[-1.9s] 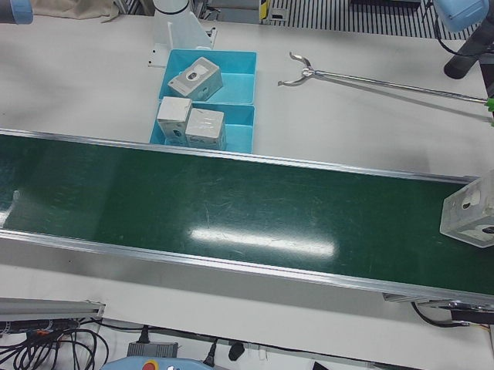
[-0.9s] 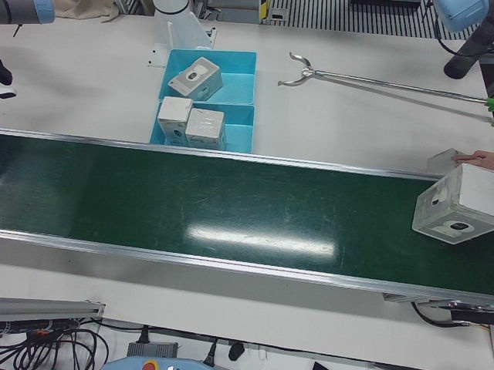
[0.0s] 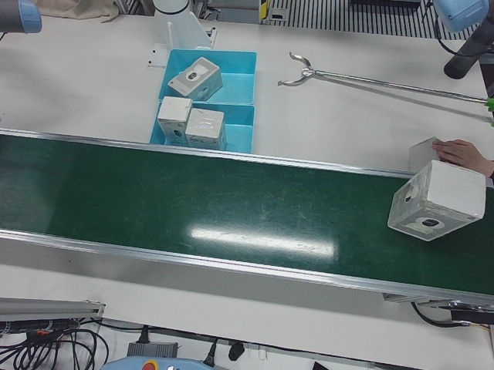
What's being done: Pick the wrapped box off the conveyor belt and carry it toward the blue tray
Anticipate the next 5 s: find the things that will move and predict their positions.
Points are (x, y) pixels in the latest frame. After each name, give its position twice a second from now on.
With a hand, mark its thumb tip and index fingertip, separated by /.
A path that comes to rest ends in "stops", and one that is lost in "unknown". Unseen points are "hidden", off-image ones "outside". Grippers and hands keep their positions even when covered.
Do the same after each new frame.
large white wrapped box: (435, 201) (420, 199) (405, 197) (389, 195) (374, 193) (359, 192) (344, 190) (329, 189) (313, 187) (298, 185) (282, 183)
small white wrapped box: (429, 158) (431, 158) (443, 157) (460, 157) (469, 158) (470, 158) (469, 157) (467, 156) stops
human hand: (443, 144)/(432, 143) (447, 144)/(436, 143) (458, 140)/(449, 142) (466, 136)/(456, 140) (472, 132)/(457, 139) (478, 128)/(457, 142) (483, 125)/(459, 142) (488, 123)/(462, 140) (486, 125)/(458, 139) (482, 126)/(455, 138) (478, 126)/(456, 138)

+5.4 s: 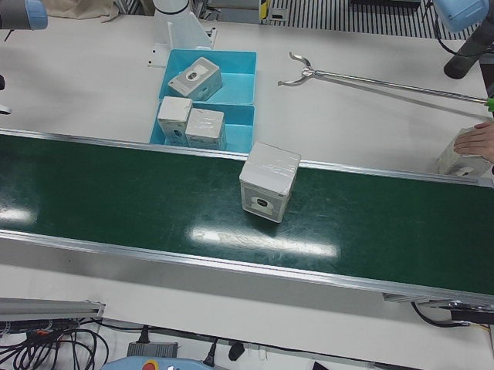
large white wrapped box: (269, 182) (253, 180) (238, 178) (223, 177) (209, 175) (195, 174) (181, 172) (168, 171) (153, 169) (139, 167) (124, 166)
five-fingered robot hand: (11, 112)/(0, 162) outside outside outside outside outside (14, 112)/(0, 166) outside outside outside (20, 117)/(0, 170)
human hand: (475, 126)/(457, 137) (458, 123)/(443, 136) (458, 122)/(443, 136) (459, 121)/(442, 136) (459, 122)/(443, 136) stops

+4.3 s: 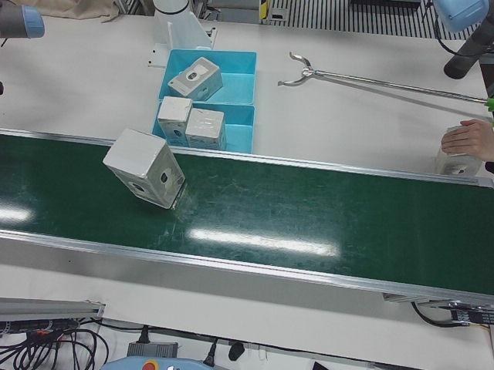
large white wrapped box: (144, 168) (130, 167) (116, 165) (103, 163) (89, 162) (78, 160) (69, 158) (59, 156) (58, 136) (60, 111) (113, 89)
five-fingered robot hand: outside outside (22, 116)/(1, 170) (29, 113)/(3, 173) (30, 114)/(7, 178) (36, 117)/(19, 179) (45, 121)/(37, 178) (54, 125)/(55, 177) (55, 109)/(50, 149) (54, 89)/(39, 113) (102, 68)/(96, 94)

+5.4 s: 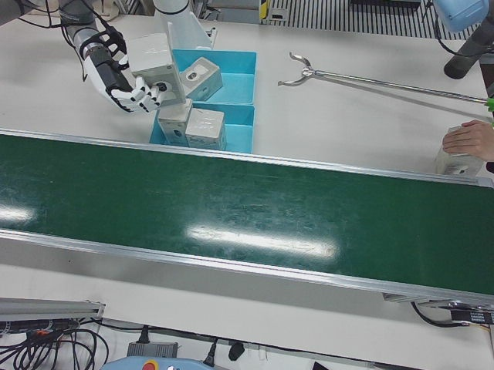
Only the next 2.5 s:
large white wrapped box: (156, 71) (166, 76) (176, 81) (176, 81) (173, 79) (172, 79)
five-fingered robot hand: (140, 51)/(141, 79) (157, 47)/(156, 85) (173, 42)/(171, 90) (157, 38)/(149, 84) (133, 34)/(119, 75) (119, 31)/(101, 69)

